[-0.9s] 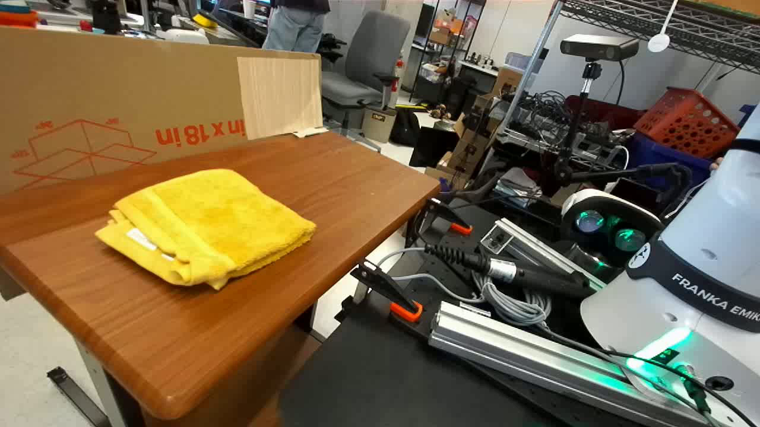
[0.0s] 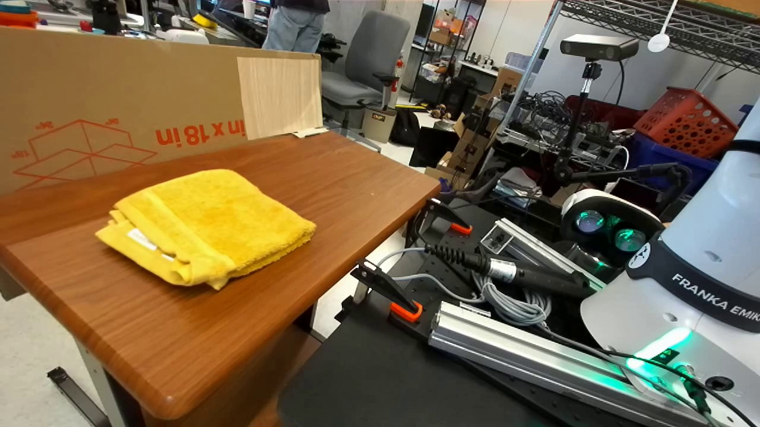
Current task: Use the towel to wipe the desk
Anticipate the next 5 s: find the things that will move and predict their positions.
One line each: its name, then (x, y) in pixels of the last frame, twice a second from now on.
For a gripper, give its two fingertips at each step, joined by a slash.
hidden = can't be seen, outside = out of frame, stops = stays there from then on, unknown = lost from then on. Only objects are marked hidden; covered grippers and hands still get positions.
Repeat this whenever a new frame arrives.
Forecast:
yellow towel: (207, 227) (207, 227) (207, 227) (207, 227) (206, 227) (204, 228) (202, 229) (242, 205) (297, 172) (330, 155) (332, 173)
gripper: outside (376, 33)/(316, 19) (350, 46)/(283, 27) (275, 116)/(194, 101) (248, 170)/(172, 164) (250, 179)/(173, 176) (243, 224)/(166, 233) (270, 209)/(207, 210) (322, 182)/(277, 171) (348, 171)/(311, 156) (351, 189)/(307, 180)

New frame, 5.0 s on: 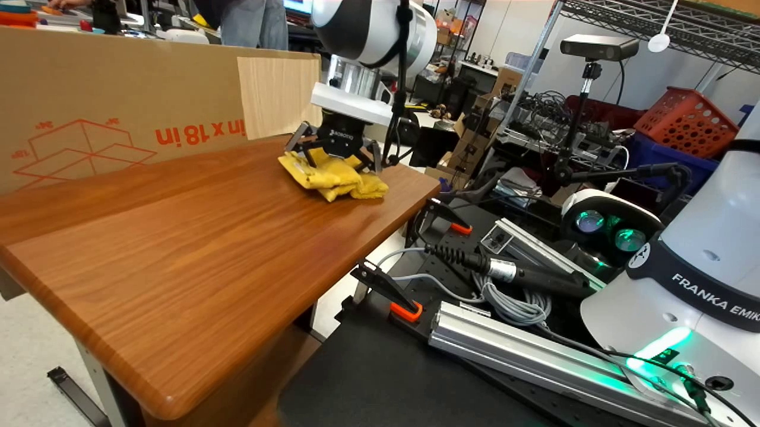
yellow towel: (332, 173) (360, 185) (380, 185) (363, 192) (309, 210) (245, 235) (190, 247) (202, 190) (239, 175) (315, 176) (381, 177)
gripper: (351, 189)/(307, 180) (376, 199)/(333, 193) (401, 197)/(360, 192) (394, 198)/(351, 194) (324, 218)/(268, 222) (256, 253)/(178, 276) (235, 236)/(157, 258) (236, 186)/(174, 188) (274, 177)/(221, 177) (356, 175)/(315, 171) (399, 182)/(358, 178)

